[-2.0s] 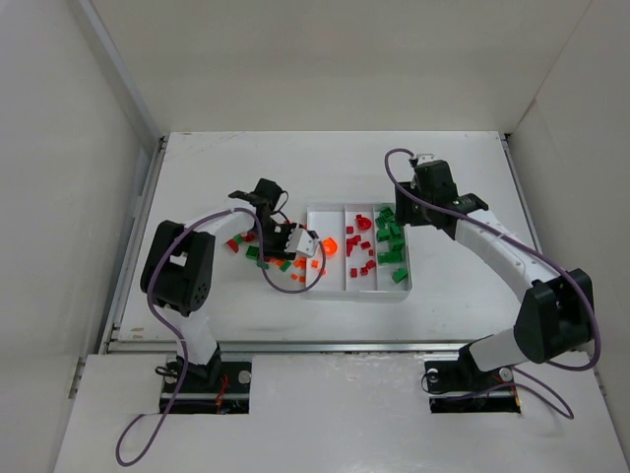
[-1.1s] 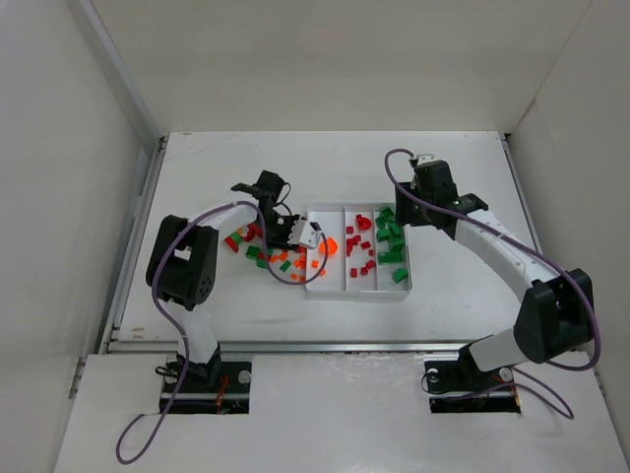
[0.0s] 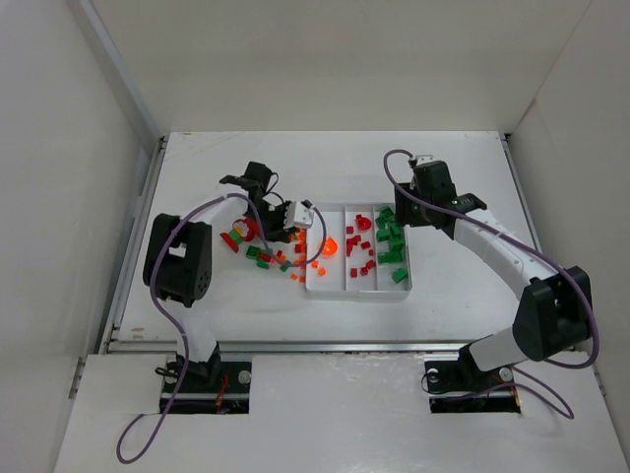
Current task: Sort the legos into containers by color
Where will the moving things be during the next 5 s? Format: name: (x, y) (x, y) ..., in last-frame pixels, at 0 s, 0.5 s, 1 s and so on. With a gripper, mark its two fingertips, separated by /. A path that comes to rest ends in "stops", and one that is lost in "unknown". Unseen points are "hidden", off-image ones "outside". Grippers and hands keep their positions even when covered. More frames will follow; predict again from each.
small orange lego: (293, 236) (321, 237) (313, 258) (313, 258) (313, 258) (313, 258) hidden hidden hidden hidden (313, 258)
green rectangular lego: (262, 264) (262, 264) (262, 264) (262, 264) (262, 264) (262, 264) hidden hidden hidden hidden (395, 229)
robot's left gripper: (293, 237)/(292, 242) (324, 231)/(322, 242) (312, 198)/(317, 230) (256, 157)/(279, 183) (234, 220)/(252, 234) (169, 229)/(190, 224) (139, 246)/(160, 231) (135, 246)/(157, 230) (134, 245)/(155, 228) (138, 245)/(160, 230) (163, 237)/(184, 227)
robot's right gripper: (396, 218)/(416, 216) (396, 219)/(416, 217) (397, 223)/(417, 221) (396, 195)/(417, 194) (365, 205)/(385, 200) (274, 226)/(286, 213) (254, 277)/(261, 266) (254, 268)/(262, 258) (259, 268)/(263, 263) (274, 253)/(278, 248) (387, 222)/(393, 223)

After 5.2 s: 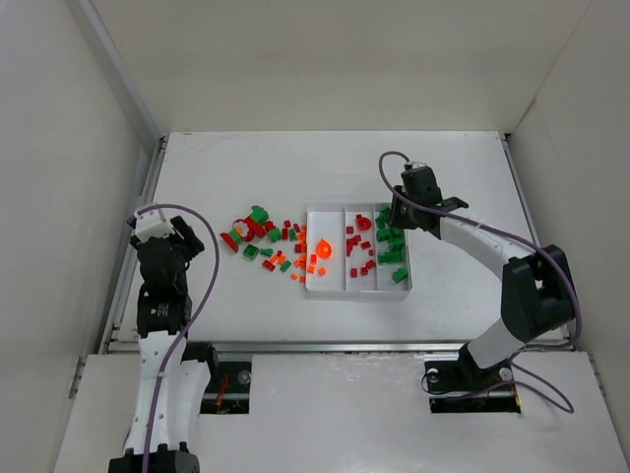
green square lego: (275, 235) (275, 235) (275, 235) hidden hidden hidden hidden hidden (398, 226) stops
robot's left gripper: (166, 236)/(187, 227) (165, 236)/(188, 227) (166, 237)/(189, 228) (166, 238)/(189, 228) (166, 237)/(189, 228) (166, 237)/(189, 228) (172, 236)/(195, 229) (205, 221)/(233, 232) (249, 241)/(261, 257) stops
robot's right gripper: (389, 220)/(395, 221) (361, 207)/(386, 205) (267, 219)/(287, 207) (264, 236)/(282, 225) (266, 243)/(274, 237) (293, 212)/(304, 206) (390, 220)/(401, 220) (384, 222)/(405, 222) (385, 213)/(407, 212) stops

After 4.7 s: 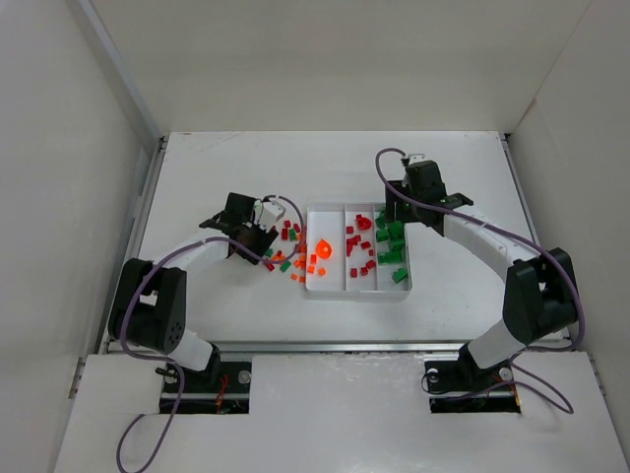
green square lego: hidden hidden hidden hidden (292, 201) (303, 203) hidden hidden hidden (395, 229) (395, 229)
robot's left gripper: (246, 244)/(260, 255) (247, 247)/(263, 258) (250, 250)/(258, 256) (258, 214)/(266, 222) (293, 192)/(299, 204) (306, 204)/(311, 216) (308, 200)/(314, 213) (280, 197)/(307, 229) (249, 223)/(281, 244) (254, 247)/(267, 271) (251, 227)/(255, 246)
robot's right gripper: (386, 213)/(408, 212) (387, 214)/(410, 212) (391, 210)/(413, 208) (394, 191)/(419, 188) (322, 196)/(340, 186) (300, 205)/(315, 196) (300, 205)/(304, 203) (345, 192)/(352, 191) (384, 225)/(397, 224) (371, 206)/(397, 203) (359, 195)/(384, 190)

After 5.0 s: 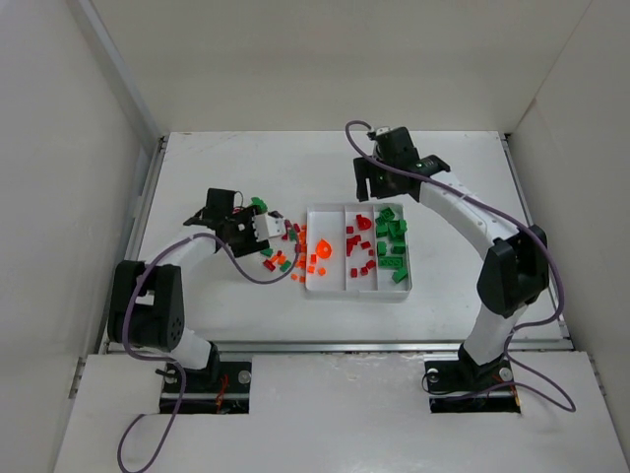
green sloped lego: (267, 252) hidden hidden hidden (295, 162) (308, 161) (309, 163) hidden (312, 169) hidden hidden
robot's left gripper: (251, 227)/(255, 246) (260, 236)/(256, 253) (270, 246)/(267, 254) (269, 237)/(269, 242) (288, 161)/(290, 167) (305, 158)/(308, 164) (308, 160)/(310, 166) (309, 162)/(312, 168) (301, 145)/(318, 184) (286, 152)/(309, 186) (274, 165)/(300, 194)
robot's right gripper: (359, 195)/(384, 190) (362, 197)/(386, 193) (362, 197)/(386, 192) (362, 197)/(387, 192) (329, 171)/(348, 164) (308, 170)/(319, 161) (306, 168)/(316, 162) (306, 166)/(311, 163) (313, 167)/(315, 166) (376, 193)/(380, 193) (384, 204)/(391, 204)

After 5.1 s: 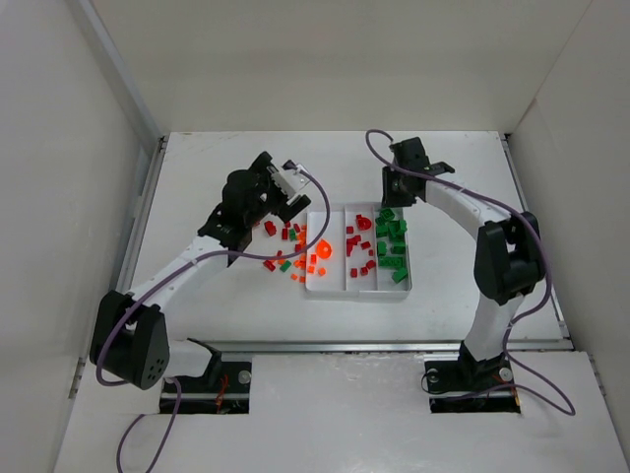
robot's left gripper: (274, 166)/(300, 195) (277, 192)/(292, 212) (277, 200)/(288, 217) (290, 218)/(294, 237) (291, 225)/(295, 242) (291, 220)/(295, 236) (292, 225)/(293, 230) (293, 224)/(293, 226) (288, 224)/(288, 237) (290, 220)/(290, 235) (290, 223)/(290, 232)
robot's right gripper: (384, 205)/(392, 205) (378, 208)/(395, 207) (370, 193)/(387, 192) (369, 194)/(386, 192) (368, 195)/(386, 193) (369, 196)/(387, 194) (369, 197)/(387, 194) (370, 196)/(387, 193) (370, 196)/(388, 193) (372, 201)/(389, 198) (373, 201)/(390, 198)

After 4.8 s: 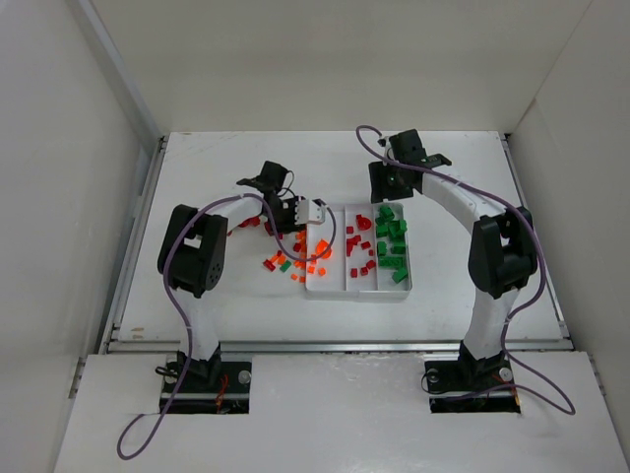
small green lego: hidden hidden hidden hidden (308, 186) (310, 196) (312, 203) (312, 205) hidden hidden hidden
robot's left gripper: (290, 221)/(290, 232) (291, 223)/(290, 232) (291, 224)/(290, 233) (289, 217)/(289, 226) (298, 180)/(300, 190) (309, 192)/(311, 204) (312, 202)/(314, 213) (312, 201)/(315, 213) (310, 202)/(313, 214) (294, 194)/(310, 235) (280, 211)/(300, 246)
robot's right gripper: (372, 201)/(390, 198) (373, 201)/(391, 198) (374, 201)/(391, 198) (374, 201)/(391, 197) (365, 181)/(385, 176) (326, 195)/(334, 178) (319, 205)/(325, 194) (309, 211)/(315, 202) (306, 211)/(308, 208) (351, 205)/(356, 205) (380, 230)/(393, 229)

